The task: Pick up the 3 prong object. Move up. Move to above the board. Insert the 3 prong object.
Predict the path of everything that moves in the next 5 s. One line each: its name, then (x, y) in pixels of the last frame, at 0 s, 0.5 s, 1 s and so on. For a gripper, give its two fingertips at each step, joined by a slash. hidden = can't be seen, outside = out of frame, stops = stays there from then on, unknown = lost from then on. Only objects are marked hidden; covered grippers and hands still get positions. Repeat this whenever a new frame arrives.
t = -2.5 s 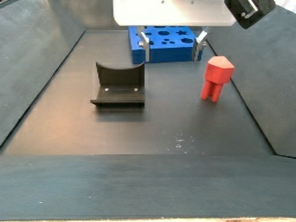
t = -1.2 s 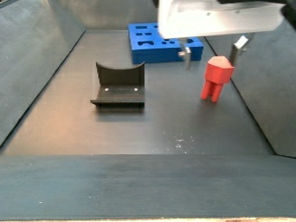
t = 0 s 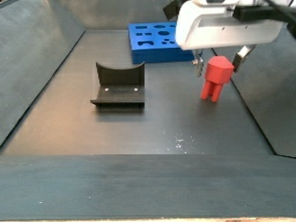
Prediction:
red three-prong peg: (217, 77) (217, 77) (216, 76) (216, 74) (220, 68) (224, 61) (230, 41) (238, 22) (242, 8) (243, 1) hidden
gripper: (199, 75)/(231, 71) (198, 80)/(229, 77) (205, 79)/(219, 77) (206, 77)/(221, 76) (209, 76)/(223, 75) (214, 60)/(228, 59) (220, 40)/(235, 40) (227, 20)/(242, 20) outside outside outside

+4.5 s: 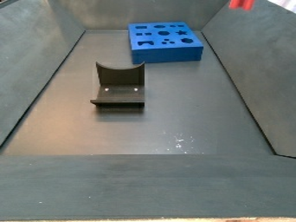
red three-prong peg: (243, 1) hidden hidden hidden hidden hidden (170, 3) (173, 6) (176, 11) (176, 15) (173, 20)
gripper: outside outside outside outside outside outside outside (168, 4)/(178, 4) (171, 12)/(180, 11) (170, 16)/(178, 14) (168, 21)/(176, 19)

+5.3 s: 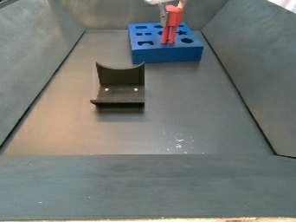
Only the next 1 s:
red three-prong peg: (172, 23) (173, 26) (174, 29)
gripper: (166, 24)/(174, 22) (167, 26)/(175, 23) (167, 31)/(175, 28)

